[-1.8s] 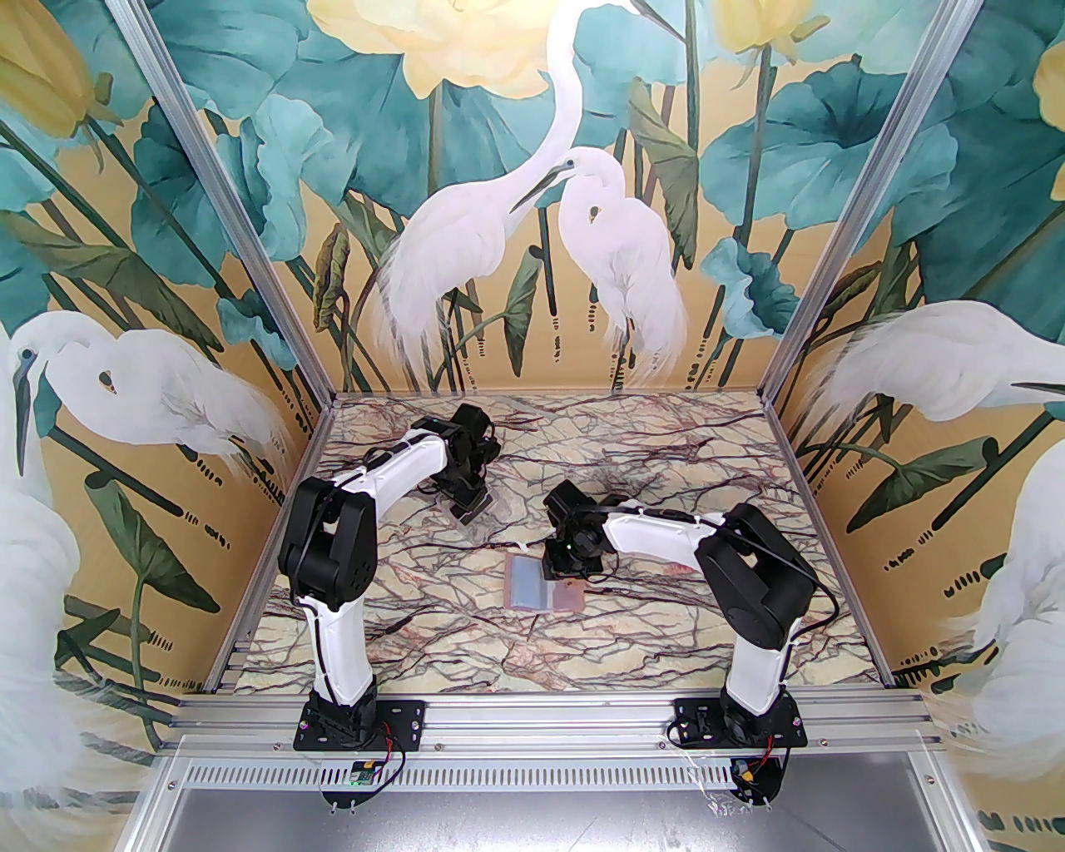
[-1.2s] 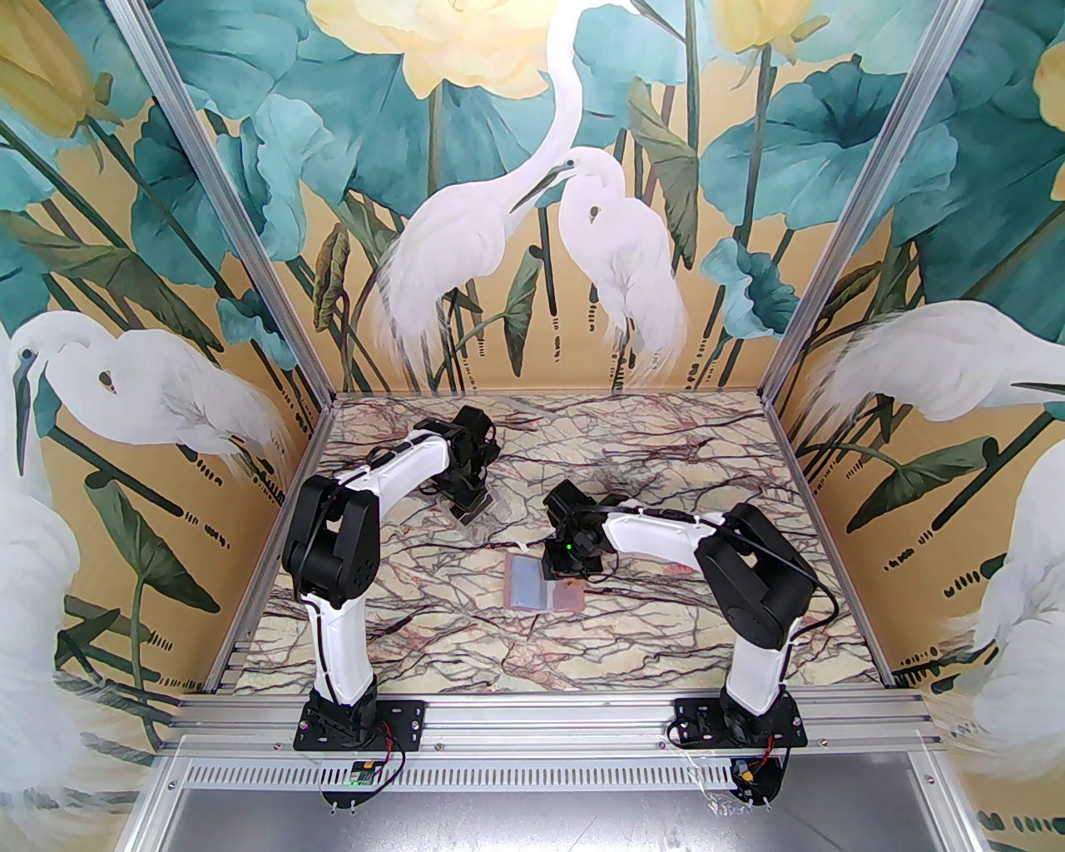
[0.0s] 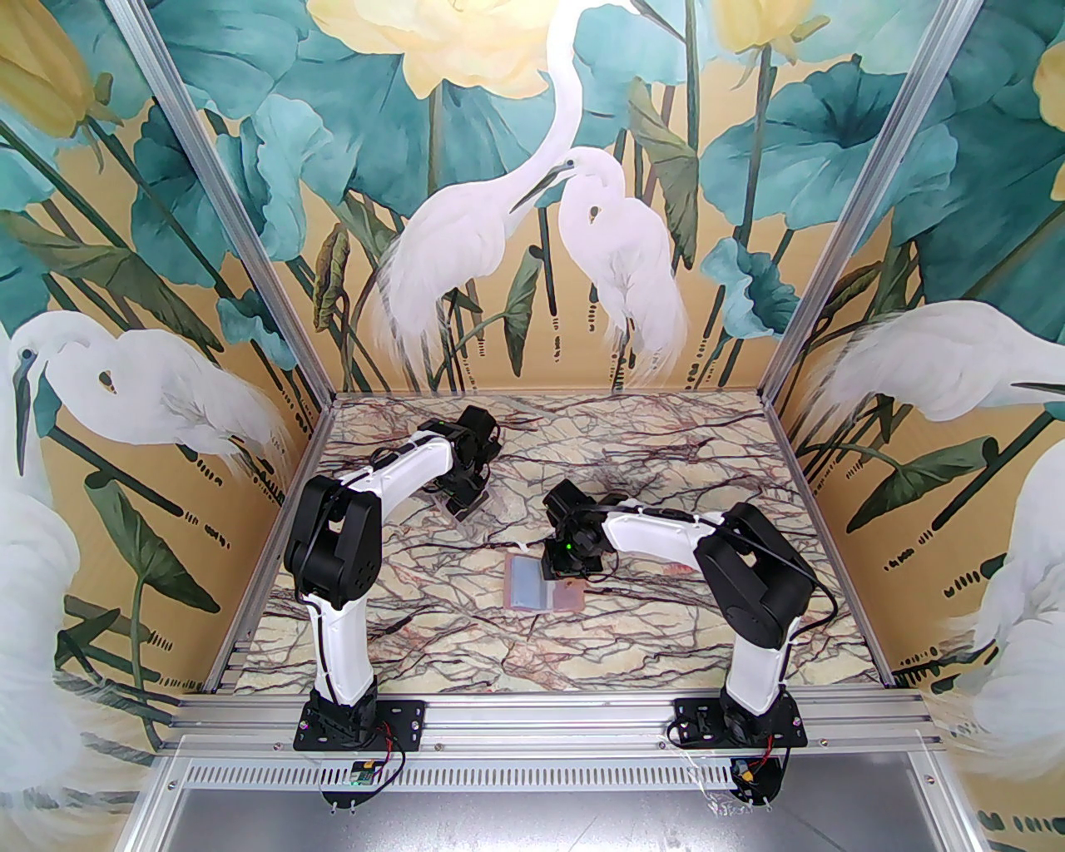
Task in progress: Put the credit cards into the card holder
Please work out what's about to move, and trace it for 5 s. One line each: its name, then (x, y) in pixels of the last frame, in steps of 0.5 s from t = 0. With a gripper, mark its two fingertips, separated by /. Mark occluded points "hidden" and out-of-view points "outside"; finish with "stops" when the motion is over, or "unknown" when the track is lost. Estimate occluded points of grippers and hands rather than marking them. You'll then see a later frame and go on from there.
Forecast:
black credit card: (464, 498) (463, 496) (463, 496) (463, 496) (461, 495) (456, 491) (449, 488) (449, 488) (460, 493) (482, 494) (503, 491)
clear plastic card stand: (473, 506) (471, 504) (471, 504) (471, 504) (470, 504) (462, 501) (453, 498) (450, 495) hidden hidden hidden
black credit card: (469, 503) (468, 501) (468, 501) (468, 501) (466, 501) hidden hidden hidden hidden (448, 486) (448, 486)
left gripper: (469, 496)/(464, 493) (468, 494)/(464, 493) (468, 494)/(464, 493) (468, 494)/(464, 493) (466, 494)/(463, 491) (461, 492)/(458, 489) (456, 489)/(453, 486) (454, 486)/(450, 482) (460, 493)/(456, 490) (474, 502)/(473, 499) (493, 504)/(493, 500)
right gripper: (549, 577)/(549, 571) (549, 577)/(549, 571) (549, 577)/(549, 571) (549, 577)/(549, 571) (548, 577)/(548, 571) (548, 577)/(548, 571) (548, 577)/(548, 571) (548, 577)/(548, 571) (548, 578)/(548, 572) (556, 557)/(556, 546) (573, 542)/(574, 528)

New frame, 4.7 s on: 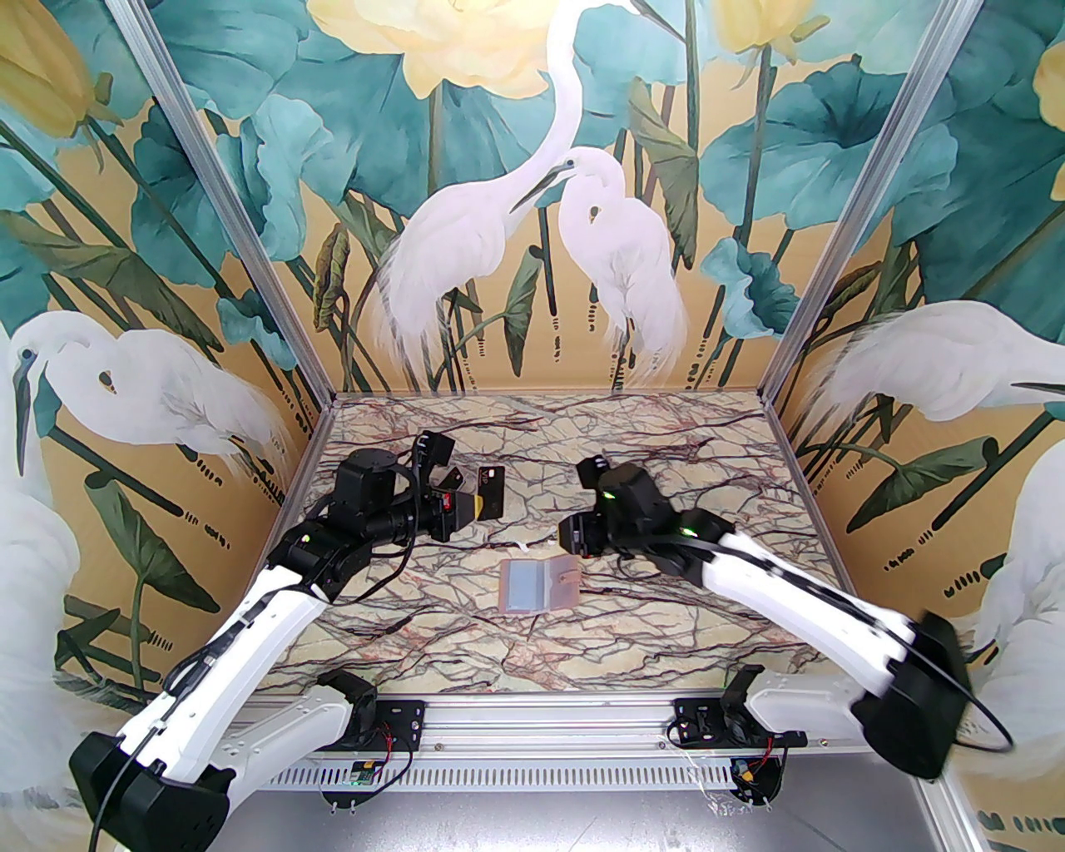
black credit card: (491, 493) (510, 490) (523, 493) (533, 498) (534, 503) (535, 504) (535, 506) (536, 508) (536, 509) (537, 514) (541, 541)
left gripper: (481, 504)/(481, 501) (500, 504)/(500, 499) (512, 506)/(512, 502) (519, 508)/(519, 505) (519, 513)/(519, 508) (520, 514)/(520, 509) (521, 515)/(521, 511) (522, 516)/(522, 513) (522, 518)/(522, 513) (510, 516)/(513, 505) (500, 542)/(505, 527)
right gripper: (561, 542)/(561, 529) (582, 542)/(583, 526) (578, 541)/(588, 522) (568, 535)/(585, 518) (554, 516)/(564, 519) (551, 511)/(559, 515) (549, 507)/(554, 511) (546, 503)/(549, 508) (545, 506)/(547, 510) (545, 513)/(547, 516) (549, 537)/(551, 540)

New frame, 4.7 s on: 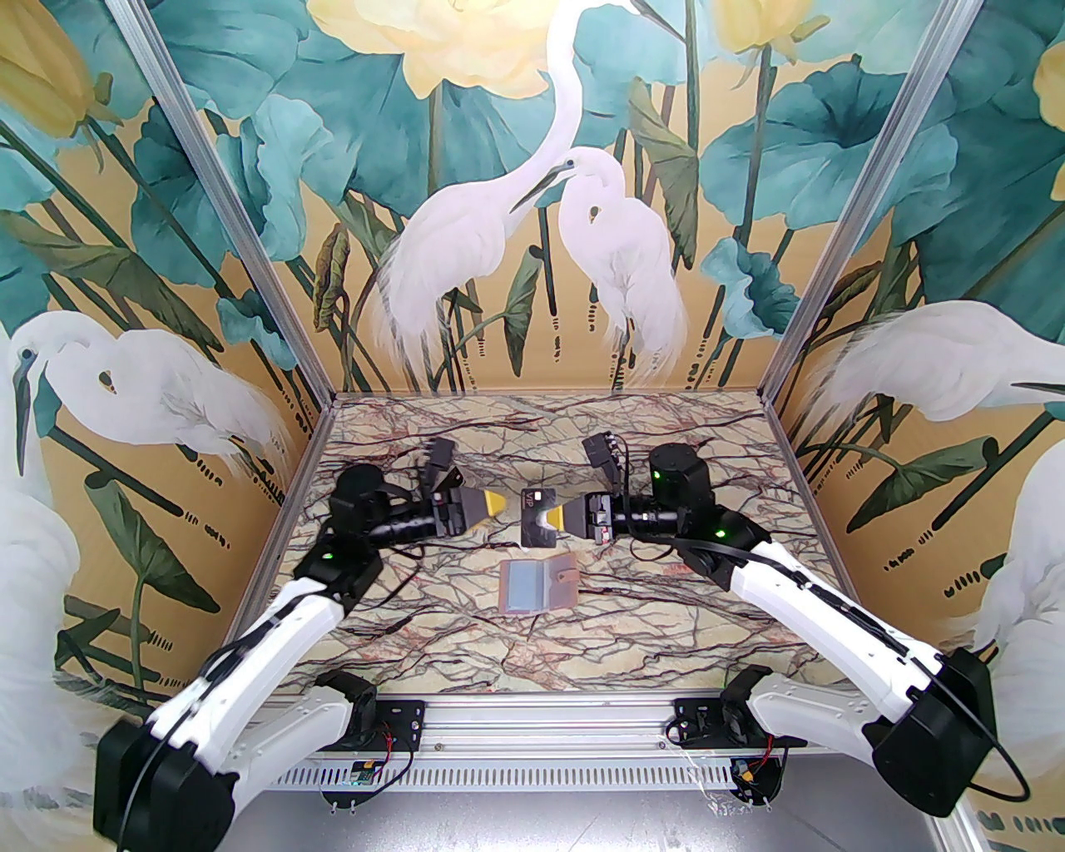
black credit card: (538, 518) (544, 557) (549, 581) stops
left gripper: (501, 514)/(506, 499) (499, 560)/(504, 546) (500, 590)/(504, 578) (503, 595)/(506, 586) stops
right gripper: (546, 516)/(548, 519) (551, 551)/(553, 555) (555, 573)/(556, 576) (555, 574)/(556, 577) (551, 575)/(553, 578) (549, 576)/(551, 579) (549, 576)/(551, 579) (548, 576)/(550, 579) (548, 576)/(549, 579) (545, 572)/(557, 581) (548, 571)/(563, 582)

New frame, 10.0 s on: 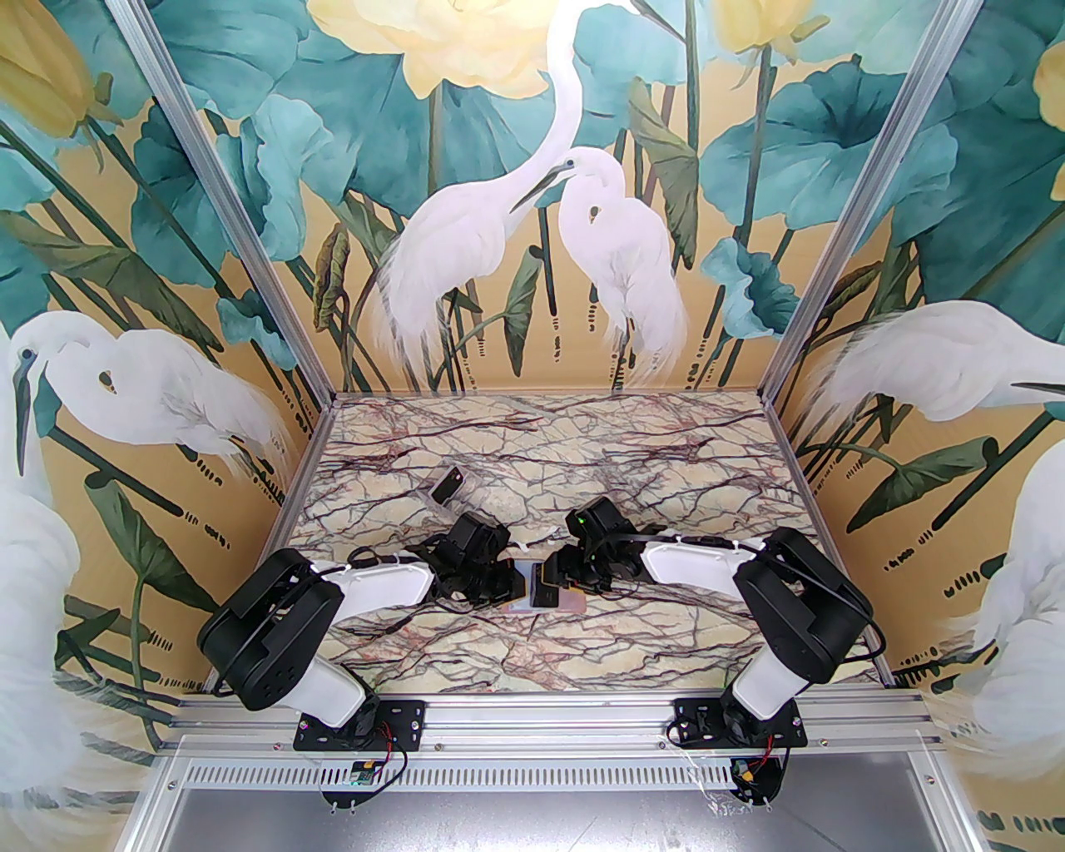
black credit card: (546, 584) (546, 584) (548, 584) (559, 577) (586, 580) (585, 584) (568, 582) (548, 579) (542, 579) (537, 579) (532, 579)
left gripper: (524, 592)/(524, 584) (526, 592)/(526, 584) (527, 592)/(527, 584) (527, 592)/(527, 584) (527, 592)/(527, 584) (529, 592)/(529, 584) (526, 591)/(526, 583) (521, 589)/(521, 581) (509, 590)/(509, 581) (497, 591)/(497, 582) (488, 592)/(488, 582)
right gripper: (543, 574)/(551, 581) (544, 576)/(548, 581) (548, 576)/(549, 579) (561, 571)/(562, 574) (586, 572)/(588, 575) (585, 575)/(587, 579) (569, 574)/(570, 577) (549, 571)/(551, 574) (543, 571)/(545, 575) (537, 572)/(540, 575) (532, 572)/(536, 576)

